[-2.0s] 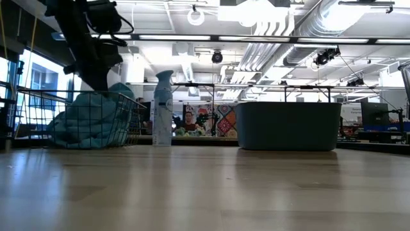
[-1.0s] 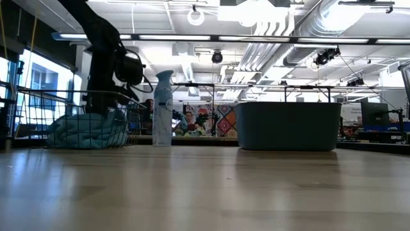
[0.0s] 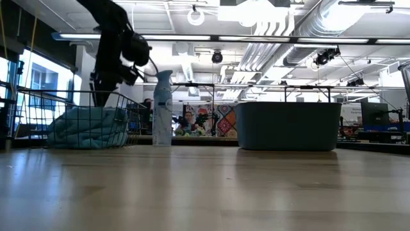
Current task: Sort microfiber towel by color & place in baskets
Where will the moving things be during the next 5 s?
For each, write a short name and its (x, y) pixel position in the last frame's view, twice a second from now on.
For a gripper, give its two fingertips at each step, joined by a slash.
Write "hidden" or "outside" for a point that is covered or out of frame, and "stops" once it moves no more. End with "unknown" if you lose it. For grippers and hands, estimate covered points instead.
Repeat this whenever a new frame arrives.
robot's left gripper: (97, 108)/(100, 110) (113, 72)/(120, 70) outside outside outside outside outside outside outside outside outside

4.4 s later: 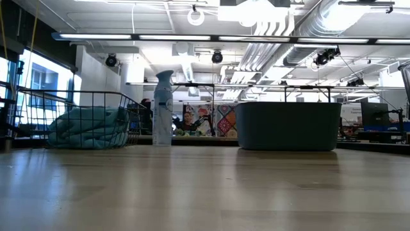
green microfiber towel: hidden hidden (8, 31) (83, 13) hidden hidden hidden (204, 3) (209, 4) (210, 4) (211, 7)

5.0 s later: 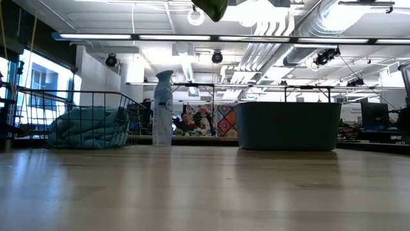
green microfiber towel: (211, 7) (204, 31) (297, 33) (258, 36) (268, 44) (275, 72) (302, 83) (297, 95) (292, 107) (288, 118) (288, 124)
robot's left gripper: outside outside outside (153, 4)/outside (153, 4)/outside (152, 6)/outside stops
robot's right gripper: outside outside outside outside outside (268, 50)/(268, 50) (294, 74)/(294, 74) (287, 88)/(287, 88) (270, 109)/(270, 109) (270, 128)/(270, 128) (270, 139)/(270, 139)

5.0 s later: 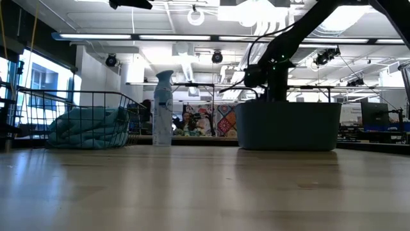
robot's left gripper: (151, 8)/(154, 1) (150, 10)/(153, 3) (149, 11)/(152, 5) (148, 13)/(150, 7) (148, 13)/(150, 7) (154, 2)/outside outside outside outside (123, 14)/(123, 14) (119, 44)/(119, 44)
robot's right gripper: (270, 139)/(270, 139) (269, 141)/(273, 142) (263, 122)/(275, 123) (257, 94)/(268, 96) (255, 72)/(264, 75) (275, 38)/(283, 43) (285, 23)/(287, 32) outside outside outside outside

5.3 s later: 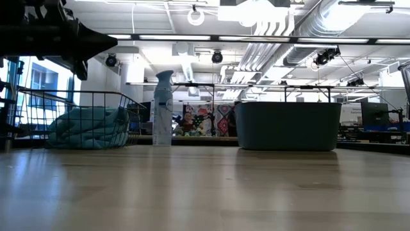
robot's left gripper: (119, 42)/(119, 42) (119, 42)/(119, 42) (119, 42)/(119, 42) (119, 42)/(119, 42) (119, 42)/(119, 42) (119, 42)/(119, 42) (108, 25)/(108, 25) (110, 35)/(110, 35) stops
robot's right gripper: outside outside outside (335, 35)/(335, 35) (333, 59)/(333, 59) stops

